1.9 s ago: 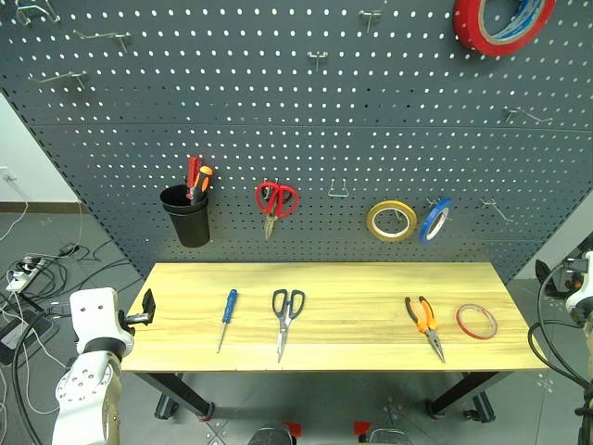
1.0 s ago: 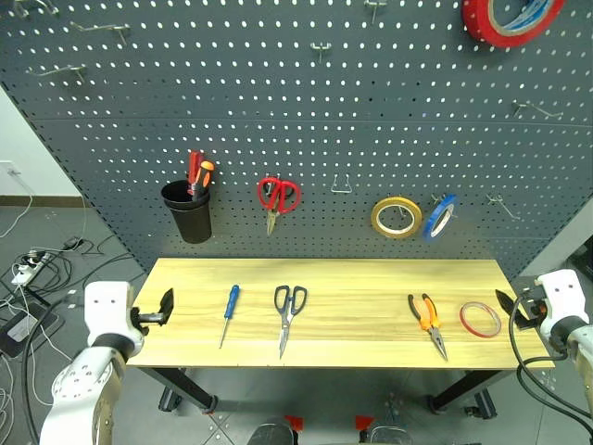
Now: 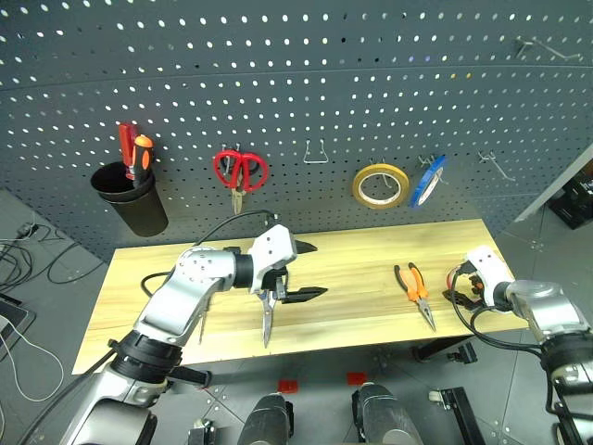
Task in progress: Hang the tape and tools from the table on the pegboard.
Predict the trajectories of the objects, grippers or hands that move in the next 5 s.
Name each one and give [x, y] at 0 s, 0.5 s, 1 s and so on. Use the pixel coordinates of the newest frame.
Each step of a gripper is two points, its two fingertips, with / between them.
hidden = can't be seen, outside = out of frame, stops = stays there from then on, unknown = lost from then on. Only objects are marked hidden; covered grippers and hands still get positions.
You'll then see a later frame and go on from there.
thin red tape roll: [468, 281] [472, 271] [498, 246] [510, 164] [498, 158] [489, 147] [497, 156] [494, 153] stops
orange-handled pliers: [416, 292] [417, 283] [420, 281] [411, 275] [411, 273] [412, 273] [414, 274] [391, 262] [353, 204] [307, 74] [301, 76]
blue-handled scissors: [270, 299] [267, 291] [269, 288] [261, 288] stops
blue screwdriver: [205, 303] [202, 295] [203, 292] [193, 295] [192, 294] [192, 294] hidden hidden [193, 292] stops
left gripper: [318, 248]/[328, 289] [345, 263]/[352, 306] [357, 251]/[367, 294] [372, 217]/[387, 258] [336, 226]/[351, 263] [313, 234]/[326, 269] [309, 241]/[322, 276] [289, 242]/[308, 276] [253, 234]/[282, 262] [231, 205]/[270, 228] [244, 190]/[282, 214]
right gripper: [443, 293]/[477, 277] [455, 290]/[474, 277] [480, 270]/[486, 258] [473, 188]/[486, 186] [436, 246]/[465, 242] [398, 283]/[432, 279] [396, 275]/[420, 271] [375, 265]/[390, 260] [336, 208]/[351, 201] [288, 88]/[313, 82] [284, 99]/[307, 93]

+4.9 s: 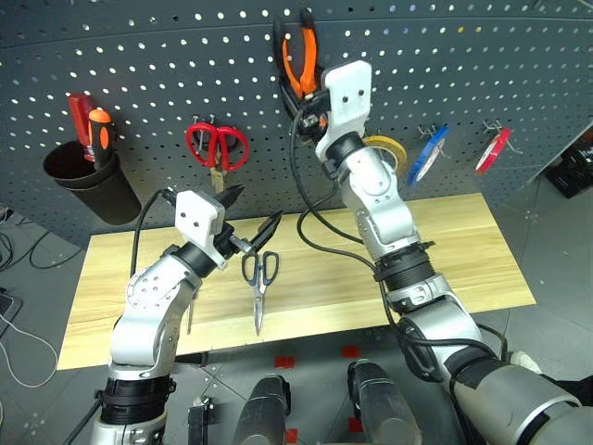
thin red tape roll: [494, 151] [494, 150] [494, 149] [500, 151] [506, 155] [507, 155] stops
orange-handled pliers: [300, 72] [302, 93] [304, 113] [311, 112] [319, 112] stops
blue-handled scissors: [259, 285] [259, 285] [259, 285] [262, 282] [265, 278] [263, 270] [262, 243] [244, 185] [232, 165] [230, 166] [235, 165]
left gripper: [245, 185]/[283, 210] [241, 210]/[280, 229] [238, 234]/[277, 248] [246, 270]/[274, 278] [255, 285]/[271, 290] [256, 281]/[263, 284] [252, 254]/[258, 257] [233, 204]/[242, 208] [225, 189]/[235, 193] [213, 211]/[246, 217] [158, 260]/[204, 265]
right gripper: [282, 85]/[303, 82] [294, 153]/[323, 141] [307, 220]/[343, 200] [300, 286]/[320, 254] [301, 315]/[317, 279] [306, 296]/[325, 261] [319, 253]/[341, 220] [326, 230]/[349, 192] [325, 227]/[349, 184] [315, 238]/[339, 194] [278, 281]/[300, 233]

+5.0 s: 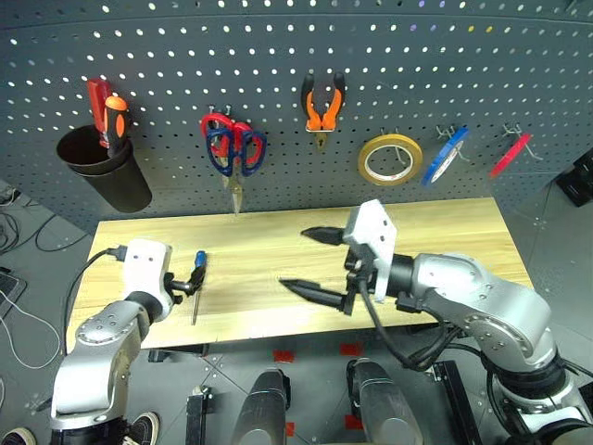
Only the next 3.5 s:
thin red tape roll: [511, 156] [518, 152] [513, 149] [510, 155] [505, 168] [493, 177] [481, 185] [475, 197]
orange-handled pliers: [322, 110] [324, 104] [320, 102] [322, 109] [327, 123] [324, 137] [322, 151] [322, 164]
blue-handled scissors: [235, 165] [233, 157] [225, 157] [230, 162] [240, 170] [243, 180] [246, 190] [250, 201]
blue screwdriver: [197, 283] [197, 279] [195, 280] [189, 271] [169, 226] [136, 170] [102, 113] hidden
left gripper: [158, 260]/[204, 265] [159, 261]/[202, 266] [188, 269]/[203, 271] [185, 260]/[198, 262] [165, 216]/[179, 218] [129, 162]/[144, 163] [94, 108]/[109, 108] [122, 141]/[175, 145]
right gripper: [278, 281]/[300, 233] [252, 303]/[270, 251] [251, 296]/[269, 245] [270, 255]/[289, 204] [276, 229]/[296, 171] [273, 226]/[288, 162] [269, 222]/[280, 153] [304, 225]/[328, 177]

